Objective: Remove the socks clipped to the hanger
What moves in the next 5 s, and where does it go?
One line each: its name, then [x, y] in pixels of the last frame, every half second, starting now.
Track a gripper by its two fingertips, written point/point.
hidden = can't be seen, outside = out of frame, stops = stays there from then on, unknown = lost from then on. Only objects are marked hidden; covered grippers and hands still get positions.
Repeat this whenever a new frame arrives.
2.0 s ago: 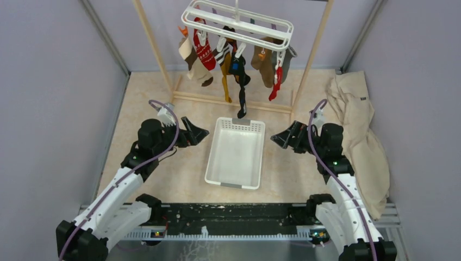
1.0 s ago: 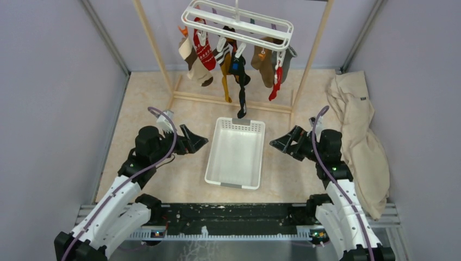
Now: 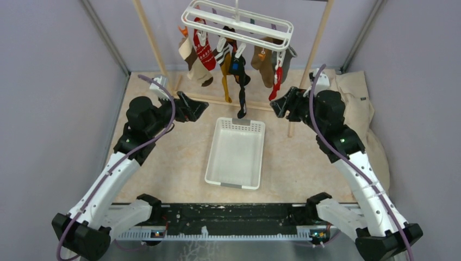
robot's left gripper: [193, 102]/[208, 103] [195, 115]/[209, 118] [198, 119]/[211, 121] [199, 122]/[212, 124] [199, 124]/[212, 126] [195, 124]/[208, 127] [193, 127]/[207, 129] [194, 128]/[208, 129] [198, 128]/[211, 128] [200, 127]/[213, 127] [213, 121]/[223, 123]
robot's right gripper: [272, 102]/[284, 103] [279, 100]/[289, 101] [270, 93]/[284, 94] [272, 87]/[282, 89] [281, 92]/[284, 92] [288, 91]/[291, 91] [278, 98]/[291, 99] [276, 100]/[290, 101] [266, 97]/[280, 97] [274, 85]/[279, 86] [274, 82]/[274, 82]

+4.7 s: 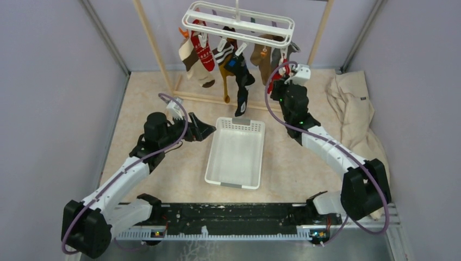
red Christmas sock: [278, 77] [276, 79] [271, 85] [267, 92] [266, 97] stops
robot's left gripper: [203, 127]/[215, 128] [221, 116]/[229, 119] [242, 118]/[247, 122] [247, 107]/[253, 113] [250, 100]/[255, 108] [256, 107]/[256, 109] [256, 107]/[256, 107] [254, 101]/[254, 101] [256, 99]/[256, 99] stops
robot's right gripper: [274, 81]/[274, 81] [275, 83]/[275, 83] [259, 98]/[259, 98] [257, 106]/[257, 106] [258, 111]/[258, 111] [259, 112]/[259, 112] [263, 108]/[268, 107] [283, 95]/[292, 94] [273, 76]/[288, 74] [268, 68]/[285, 65] [264, 67]/[280, 64]

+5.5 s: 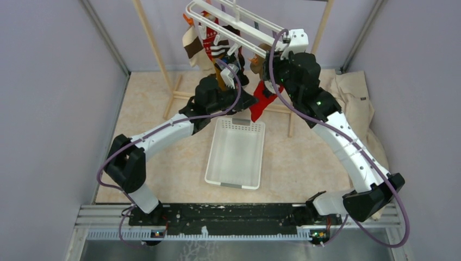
red Christmas sock: [265, 97] [265, 97] [263, 106] [252, 114] [240, 133] [235, 147] [236, 154] [235, 152] stops
robot's left gripper: [259, 100]/[259, 100] [259, 100]/[259, 100] [258, 102]/[258, 102] [246, 109]/[246, 109] [237, 128]/[237, 128] [235, 142]/[235, 142] [232, 146]/[240, 148] [231, 135]/[244, 139] [225, 109]/[241, 113] [232, 100]/[249, 105] [230, 99]/[247, 103]
robot's right gripper: [263, 63]/[280, 61] [268, 61]/[272, 60] [269, 58]/[272, 58] [263, 64]/[276, 63] [267, 80]/[284, 78] [271, 102]/[287, 101] [273, 110]/[289, 109] [273, 110]/[288, 109] [272, 110]/[288, 109] [273, 112]/[288, 111] [273, 114]/[288, 113]

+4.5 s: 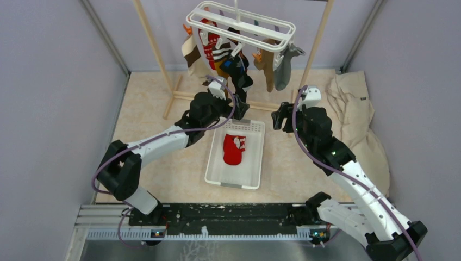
black sock with blue patches: [238, 81] [240, 82] [241, 83] [240, 85] [239, 87] [238, 92] [237, 96] [234, 97] [231, 99] stops
robot's left gripper: [232, 100]/[249, 105] [231, 99]/[247, 103] [234, 105]/[250, 108] [247, 108]/[247, 108] [244, 105]/[244, 105] [243, 116]/[243, 116] [247, 119]/[247, 119] [232, 125]/[232, 125] stops
robot's right gripper: [273, 113]/[289, 112] [273, 114]/[288, 113] [273, 115]/[289, 114] [274, 116]/[289, 114] [273, 114]/[289, 112] [253, 97]/[265, 93] [237, 73]/[245, 71] [234, 63]/[242, 62] [234, 58]/[241, 59] [236, 53]/[244, 54] [236, 55]/[244, 55]

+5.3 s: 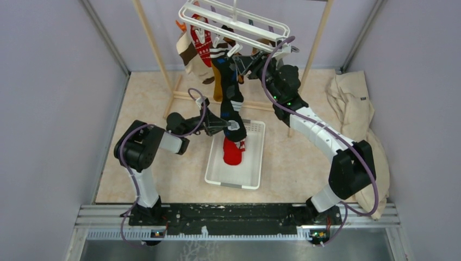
black sock with blue patches: [231, 99] [232, 99] [234, 101] [235, 100] [235, 99] [235, 99] [235, 99] [235, 101] [236, 114] [237, 126] [238, 130]
robot's left gripper: [231, 124]/[231, 124] [233, 125]/[233, 125] [236, 126]/[236, 126] [237, 126]/[237, 126] stops
robot's right gripper: [234, 56]/[242, 56] [232, 49]/[240, 49] [230, 44]/[237, 44] [231, 43]/[235, 43] [232, 43]/[235, 43] [231, 42]/[234, 42] [228, 42]/[235, 42] [227, 42]/[236, 42] [229, 41]/[235, 42] [233, 40]/[233, 40] [235, 40]/[235, 40]

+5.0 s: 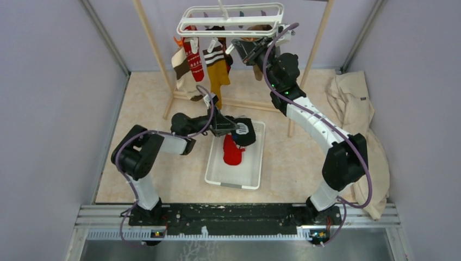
black sock with blue patches: [238, 130] [246, 146] [247, 156] [245, 159] [241, 160] [239, 159] stops
mustard sock with striped cuff: [217, 73] [225, 68] [229, 77] [232, 69] [236, 68] [233, 67] [230, 75] [228, 67] [228, 69] [228, 75] [231, 82]
white clip hanger: [230, 21] [239, 24] [237, 27] [245, 25] [243, 25] stops
robot's left gripper: [240, 127]/[240, 127] [248, 144]/[248, 144] [253, 156]/[253, 156] [252, 162]/[252, 161] [244, 169]/[252, 165] [230, 147]/[244, 148] [209, 141]/[226, 143] [204, 148]/[221, 149] stops
robot's right gripper: [235, 40]/[235, 41] [244, 44]/[244, 44] [243, 72]/[250, 73] [246, 86]/[257, 86] [255, 111]/[266, 110] [252, 109]/[265, 108] [233, 96]/[249, 93] [214, 98]/[231, 95] [215, 79]/[229, 80] [223, 85]/[223, 85] [224, 90]/[224, 90]

